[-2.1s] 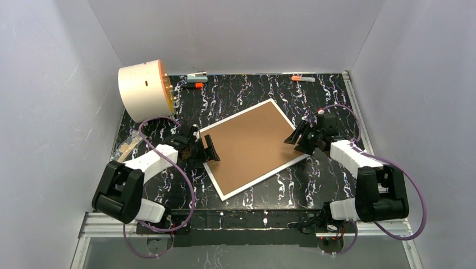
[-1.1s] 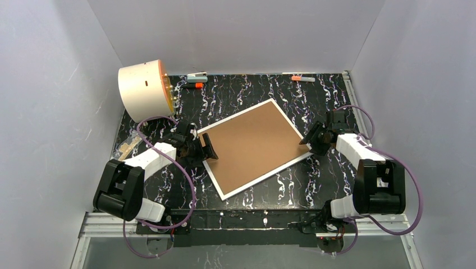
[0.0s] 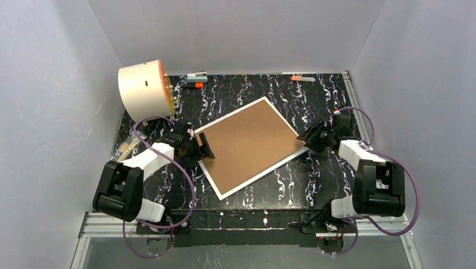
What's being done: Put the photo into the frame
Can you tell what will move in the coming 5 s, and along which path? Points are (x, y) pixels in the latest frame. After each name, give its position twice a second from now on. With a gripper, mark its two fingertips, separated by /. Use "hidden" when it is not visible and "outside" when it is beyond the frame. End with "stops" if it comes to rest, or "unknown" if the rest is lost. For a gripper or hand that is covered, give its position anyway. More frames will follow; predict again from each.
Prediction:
white picture frame: (247, 143) (243, 141) (242, 141) (242, 140) (242, 140) (242, 140) (242, 140) (242, 145) (243, 152) stops
brown backing board: (247, 143) (244, 140) (243, 138) (242, 140) (242, 140) (242, 140) (242, 140) (242, 145) (243, 152) stops
robot's left gripper: (199, 164)/(214, 157) (197, 164)/(212, 156) (196, 163)/(211, 157) (196, 163)/(211, 157) (196, 163)/(211, 157) (189, 168)/(208, 160) (194, 167)/(211, 157) (195, 162)/(212, 153) (193, 158)/(210, 150) stops
robot's right gripper: (297, 138)/(304, 144) (295, 128)/(300, 134) (286, 131)/(289, 138) (284, 136)/(287, 142) (285, 138)/(290, 145) (293, 113)/(301, 121) (283, 120)/(293, 127) (288, 134)/(295, 140) (292, 151)/(302, 162) (289, 137)/(296, 143) (285, 141)/(290, 144)

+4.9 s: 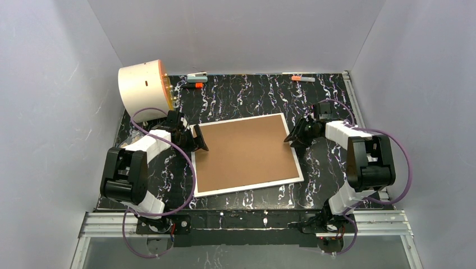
robot's right gripper: (285, 141)/(290, 145) (285, 138)/(287, 140) (286, 147)/(287, 148) (285, 150)/(286, 151) (283, 146)/(283, 146) (283, 153)/(283, 153) (280, 149)/(285, 152) (280, 146)/(287, 150) (279, 147)/(283, 149) (283, 148)/(289, 151) (285, 151)/(286, 151)

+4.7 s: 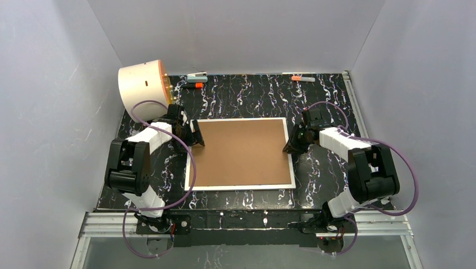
robot's left gripper: (189, 151)/(205, 145) (188, 151)/(203, 144) (185, 149)/(201, 143) (185, 149)/(200, 143) (189, 150)/(205, 143) (188, 138)/(205, 131) (196, 136)/(212, 129) (216, 141)/(231, 137) (218, 147)/(238, 146) (184, 153)/(206, 148) (184, 165)/(204, 159)
robot's right gripper: (284, 150)/(287, 152) (284, 151)/(284, 151) (281, 153)/(281, 153) (281, 152)/(282, 153) (283, 142)/(288, 144) (280, 144)/(285, 146) (280, 144)/(284, 146) (284, 148)/(290, 151) (284, 162)/(290, 165) stops

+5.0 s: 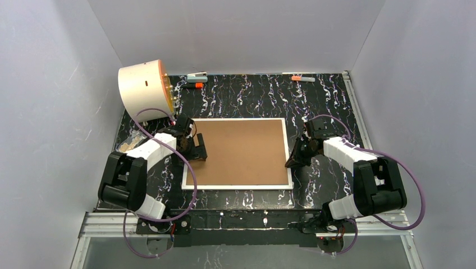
robot's left gripper: (185, 165)/(205, 159) (186, 165)/(205, 159) (185, 163)/(203, 158) (185, 163)/(203, 158) (186, 162)/(204, 157) (189, 160)/(207, 155) stops
robot's right gripper: (286, 165)/(287, 166) (285, 165)/(285, 165) (284, 163)/(284, 163) (283, 161)/(283, 161) (280, 159)/(286, 160) (282, 156)/(291, 158) (288, 163)/(298, 166) (284, 164)/(293, 167) (282, 163)/(294, 167) (286, 155)/(297, 159) (285, 158)/(293, 161)

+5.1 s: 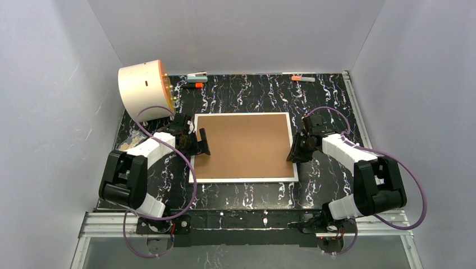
robot's left gripper: (192, 159)/(211, 153) (191, 158)/(209, 152) (187, 157)/(206, 149) (185, 173)/(204, 164) (197, 193)/(216, 183) (206, 175)/(223, 163) (206, 152)/(223, 143) (200, 162)/(219, 155) (207, 170)/(222, 163) stops
robot's right gripper: (287, 159)/(292, 161) (289, 162)/(289, 162) (286, 155)/(300, 161) (277, 114)/(289, 119) (268, 111)/(280, 116) (273, 132)/(284, 136) (282, 149)/(292, 154) (285, 157)/(295, 162) (284, 173)/(288, 176) stops

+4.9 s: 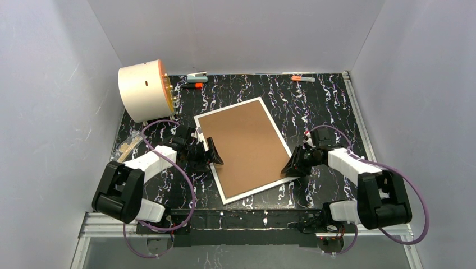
robot's left gripper: (208, 170)/(223, 163) (198, 146)/(218, 142) (207, 114)/(226, 115) (203, 110)/(220, 112) (198, 119)/(214, 118) (191, 143)/(209, 141) (195, 129)/(213, 128) (215, 123)/(234, 126) (214, 124)/(234, 127) (221, 127)/(240, 130) (229, 135)/(248, 141)
robot's right gripper: (282, 172)/(286, 174) (283, 165)/(292, 171) (278, 173)/(290, 182) (276, 170)/(286, 181) (289, 150)/(296, 158) (293, 134)/(304, 144) (292, 162)/(297, 167) (290, 158)/(295, 164) (284, 159)/(289, 165) (281, 156)/(285, 162) (280, 151)/(284, 157)

